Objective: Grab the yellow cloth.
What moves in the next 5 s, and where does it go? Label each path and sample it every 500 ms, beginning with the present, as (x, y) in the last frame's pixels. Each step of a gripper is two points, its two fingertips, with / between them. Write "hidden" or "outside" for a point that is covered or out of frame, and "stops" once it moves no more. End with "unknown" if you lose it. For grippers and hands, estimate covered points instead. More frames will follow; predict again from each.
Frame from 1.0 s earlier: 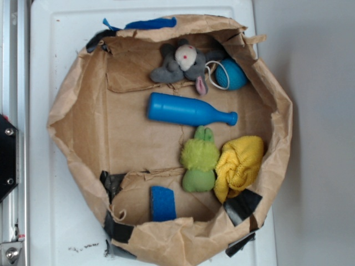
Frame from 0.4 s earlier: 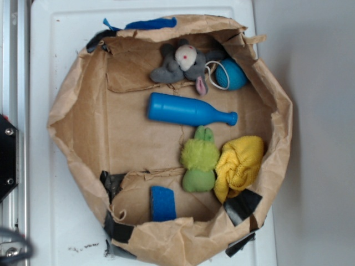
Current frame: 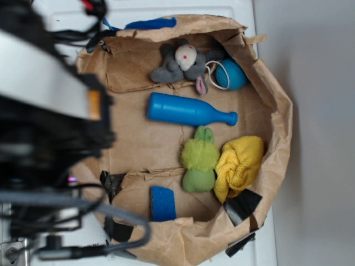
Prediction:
green plush toy: (200, 160) (200, 160) (200, 160) (200, 160) (200, 160) (200, 160) (199, 160) (196, 160) (192, 157) (188, 153) (188, 150)
black robot gripper: (75, 97)/(72, 152) (190, 97)/(185, 150) (214, 96)/(207, 149) (216, 95)/(207, 148) (218, 96)/(208, 148) (224, 101)/(213, 149) (234, 140)/(226, 182) (232, 154)/(228, 196) (221, 150)/(214, 193) (221, 146)/(213, 188) (222, 130)/(215, 175)

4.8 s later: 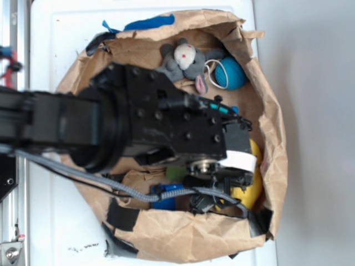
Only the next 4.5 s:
green plush toy: (185, 151) (193, 150) (194, 150) (189, 151) (186, 152) (185, 152) hidden hidden hidden (180, 151)
black robot gripper: (226, 139)/(220, 182) (216, 118)/(209, 164) (186, 111)/(175, 161) (217, 115)/(205, 165) (234, 123)/(223, 172) (233, 137)/(223, 185) (234, 145)/(227, 190) (237, 152)/(233, 190) (240, 161)/(238, 182) (236, 161)/(234, 175)

